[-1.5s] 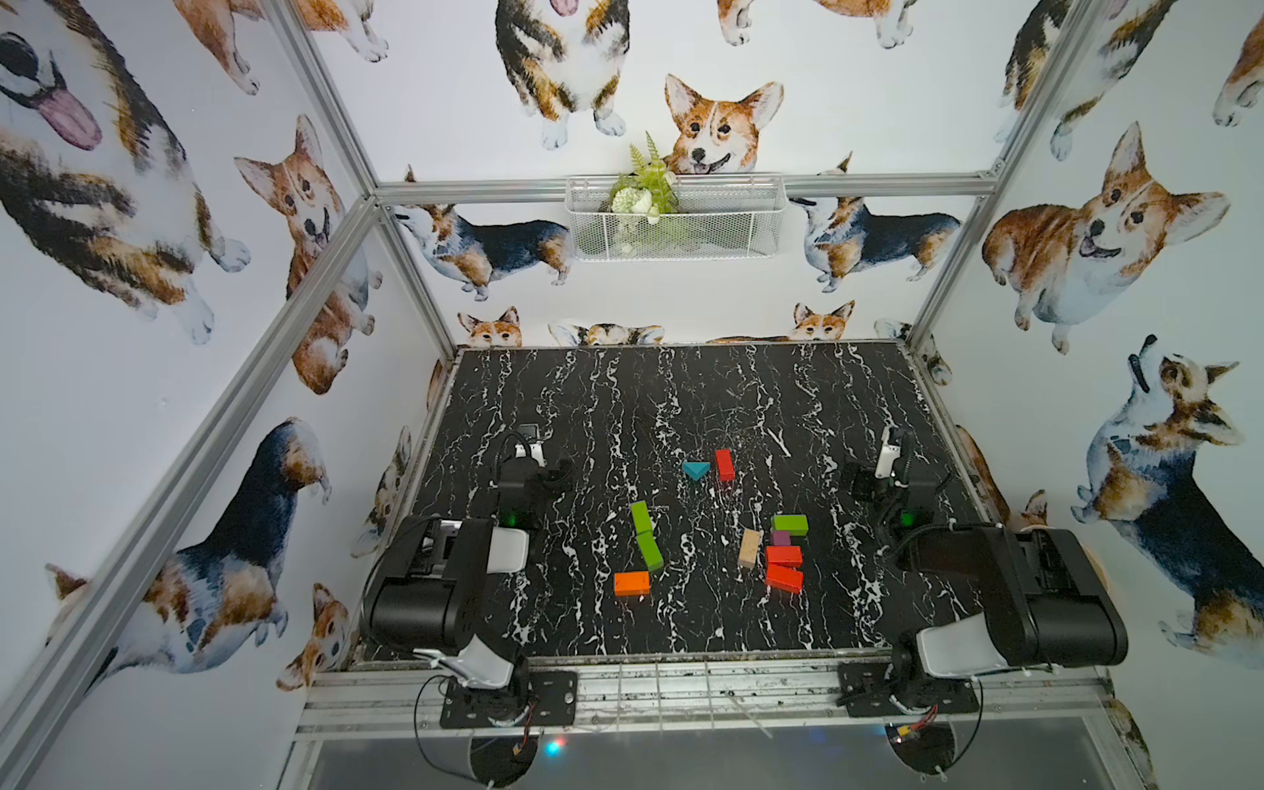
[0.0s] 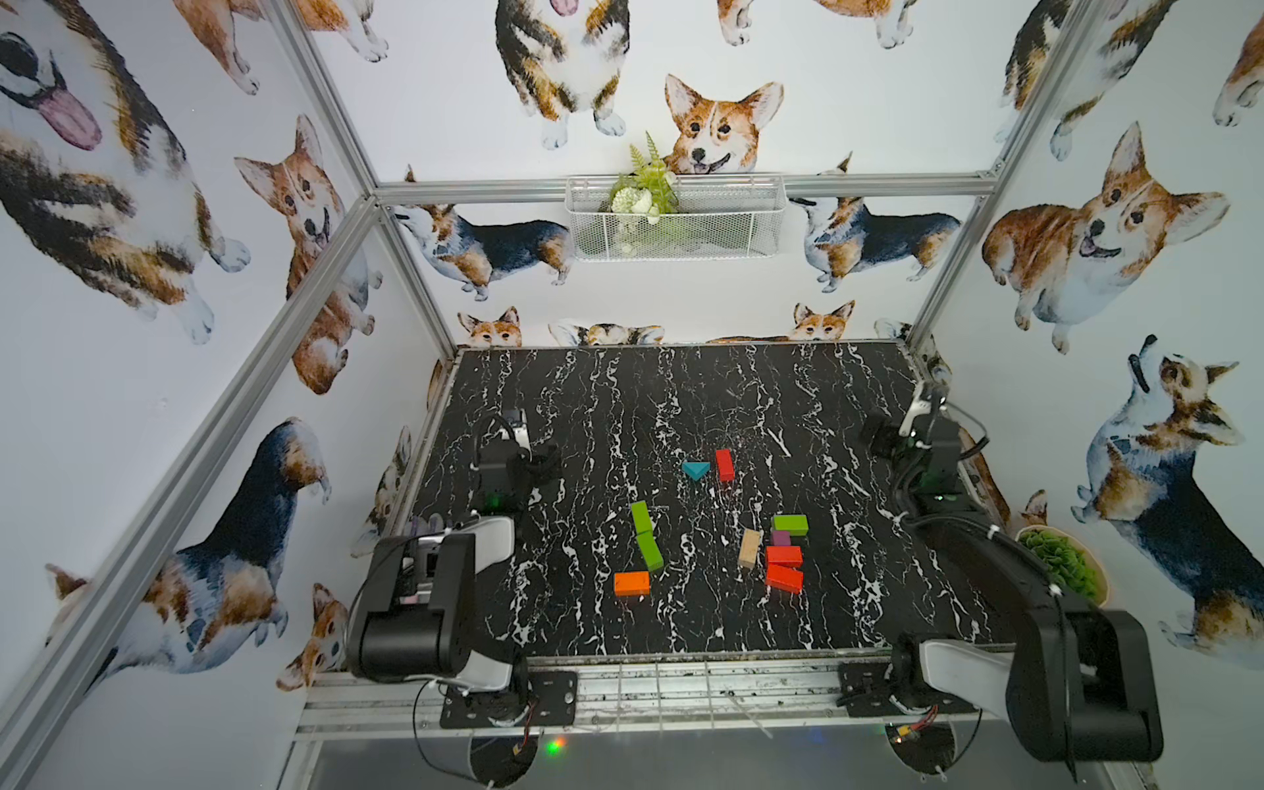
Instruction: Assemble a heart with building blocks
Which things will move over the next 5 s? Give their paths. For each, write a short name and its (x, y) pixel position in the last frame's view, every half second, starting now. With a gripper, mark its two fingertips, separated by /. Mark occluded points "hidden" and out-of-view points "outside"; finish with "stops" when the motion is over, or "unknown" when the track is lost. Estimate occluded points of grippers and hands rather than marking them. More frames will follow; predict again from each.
left gripper: (551, 460)/(551, 460) (564, 410)/(564, 410) (604, 463)/(604, 463) (592, 474)/(592, 474) (589, 486)/(589, 486) (595, 495)/(595, 495) (596, 495)/(596, 495) (596, 495)/(596, 495) (598, 498)/(598, 498) (609, 507)/(609, 507) (623, 512)/(631, 508)
right gripper: (869, 434)/(869, 434) (852, 423)/(852, 423) (760, 453)/(761, 453) (718, 444)/(722, 444) (727, 452)/(731, 452) (733, 458)/(737, 458) (727, 459)/(731, 459) (726, 459)/(730, 459) (724, 461)/(728, 461) (733, 443)/(737, 443) (744, 435)/(748, 435)

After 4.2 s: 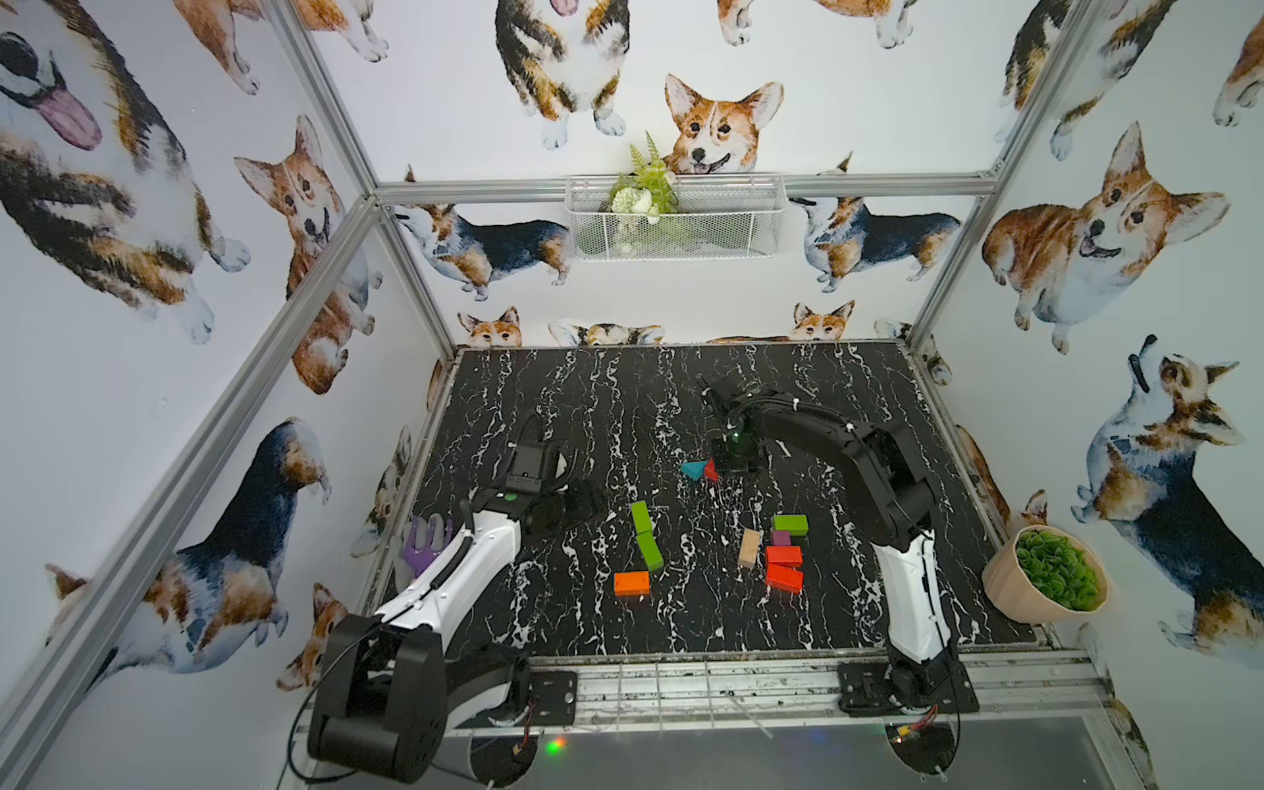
green rectangular block: (642, 517) (642, 517) (642, 517) (643, 517) (644, 516) (657, 488) (672, 480) (673, 478) (678, 474) stops
left gripper: (598, 500)/(598, 500) (616, 512)/(616, 512) (628, 512)/(640, 506) (633, 512)/(651, 504) (634, 512)/(653, 505) (648, 486)/(667, 480) (660, 478)/(680, 473) (658, 485)/(666, 481) (666, 485)/(671, 482) (673, 486)/(677, 484) (682, 496)/(686, 494)
right gripper: (723, 462)/(727, 462) (741, 431)/(745, 431) (746, 438)/(750, 438) (754, 448)/(758, 448) (764, 460)/(768, 460) (775, 471)/(779, 471) (778, 475)/(782, 475) (780, 478)/(784, 478) (780, 478)/(784, 478) (776, 478)/(779, 478) (753, 476)/(757, 476)

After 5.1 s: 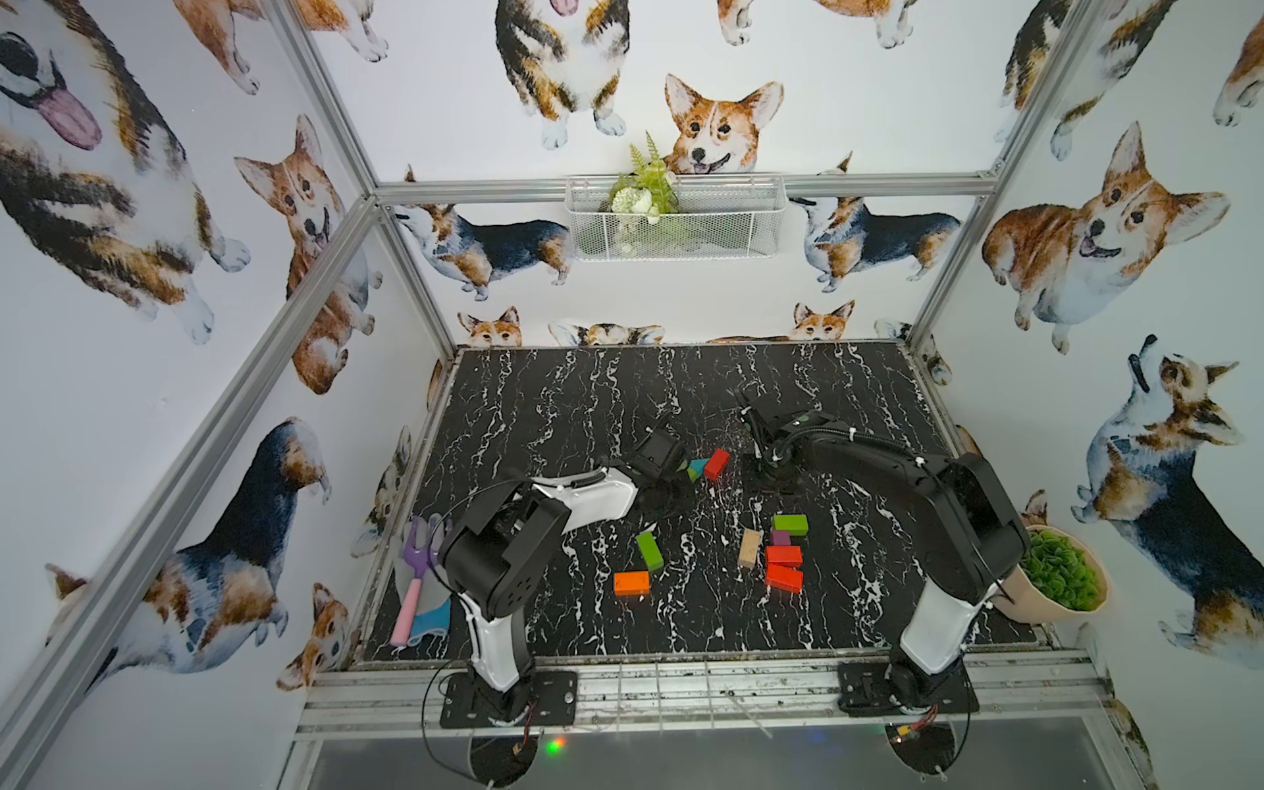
left gripper: (683, 498)/(687, 496) (689, 488)/(693, 486) (689, 482)/(693, 480) (686, 479)/(690, 477) (680, 476)/(684, 474) (669, 483)/(673, 481) (665, 488)/(669, 486) (661, 490)/(665, 488) (655, 493)/(658, 491) (636, 513)/(640, 511) (632, 525)/(636, 523)
right gripper: (749, 476)/(752, 476) (751, 482)/(754, 482) (752, 482)/(756, 482) (746, 478)/(750, 478) (739, 473)/(743, 473) (729, 467)/(733, 467) (723, 464)/(727, 464) (722, 466)/(726, 466) (735, 468)/(739, 468) (764, 499)/(768, 499) (789, 513)/(793, 513)

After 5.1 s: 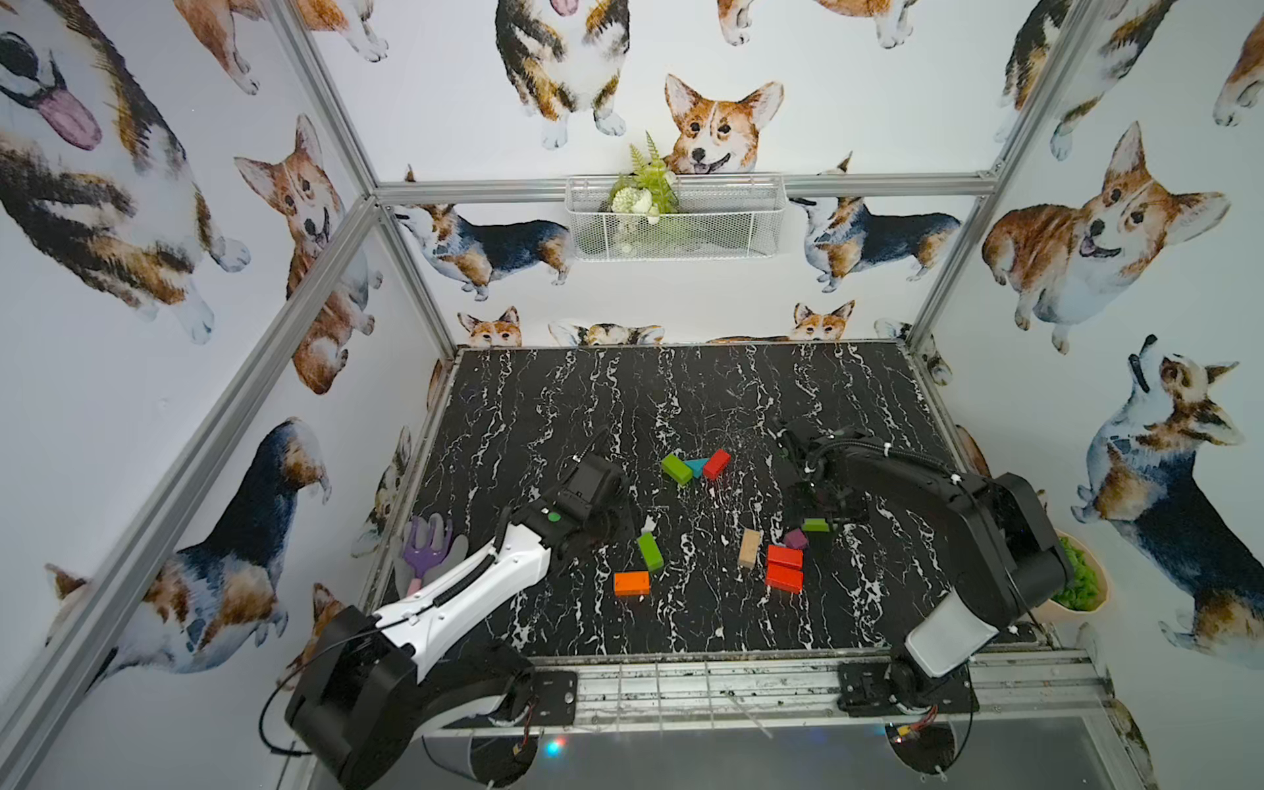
green rectangular block: (814, 521) (820, 521) (821, 520) (823, 516) (815, 516) (795, 511) (782, 515) hidden hidden (778, 498) (773, 487)
right gripper: (794, 515)/(798, 515) (800, 500)/(804, 500) (802, 516)/(807, 516) (803, 497)/(814, 497) (803, 506)/(824, 502) (783, 501)/(805, 499) (770, 508)/(792, 506) (768, 510)/(790, 506) (767, 505)/(789, 501) (766, 499)/(788, 495) (759, 487)/(781, 482)

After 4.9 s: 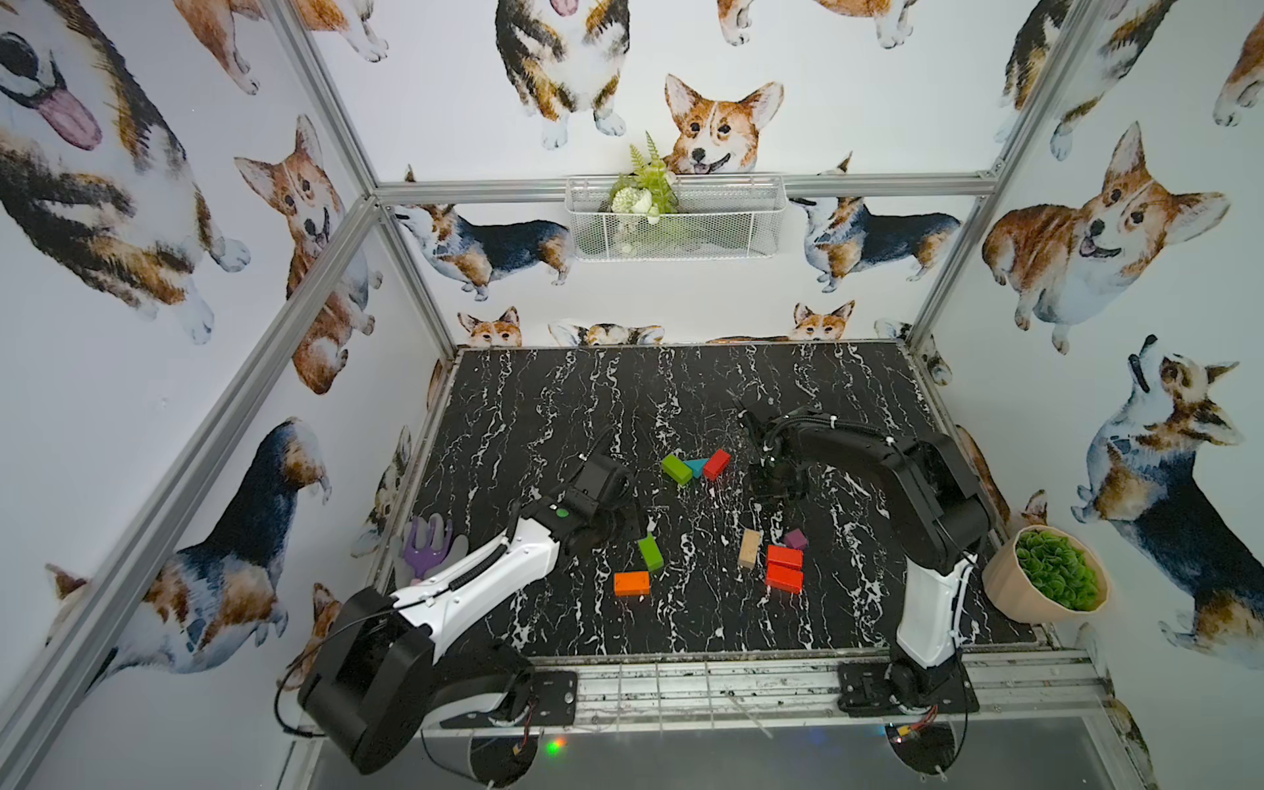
green rectangular block: (774, 488) (768, 486) (766, 486) (752, 486) stops
right gripper: (760, 488)/(782, 484) (754, 482)/(776, 476) (752, 482)/(774, 476) (739, 484)/(760, 478) (737, 480)/(758, 474) (758, 472)/(770, 468) (737, 466)/(749, 464) (733, 474)/(741, 472) (735, 482)/(741, 480) (746, 474)/(750, 474) (755, 469)/(759, 469)

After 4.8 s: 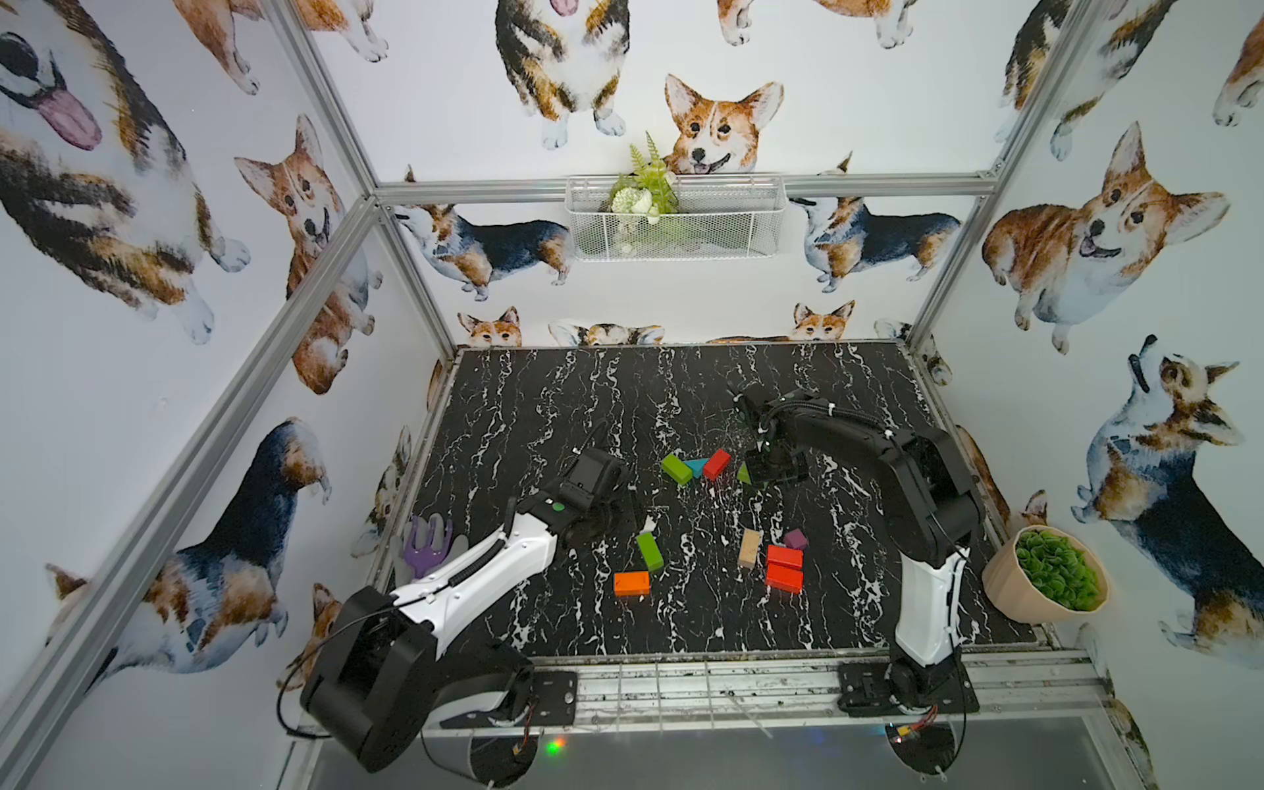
left gripper: (632, 515)/(636, 513) (632, 515)/(636, 513) (632, 515)/(636, 513) (632, 515)/(636, 513) (632, 514)/(636, 512) (633, 513)/(636, 512) (633, 513)/(637, 512) (634, 513)/(638, 512) (636, 518)/(643, 515) (639, 530)/(654, 525) (643, 543)/(664, 540)
right gripper: (752, 470)/(756, 470) (758, 467)/(762, 467) (763, 465)/(767, 465) (761, 462)/(765, 462) (756, 459)/(760, 459) (752, 461)/(756, 461) (749, 465)/(753, 465) (746, 467)/(750, 467) (751, 466)/(755, 466) (765, 469)/(769, 469) (778, 476)/(782, 476)

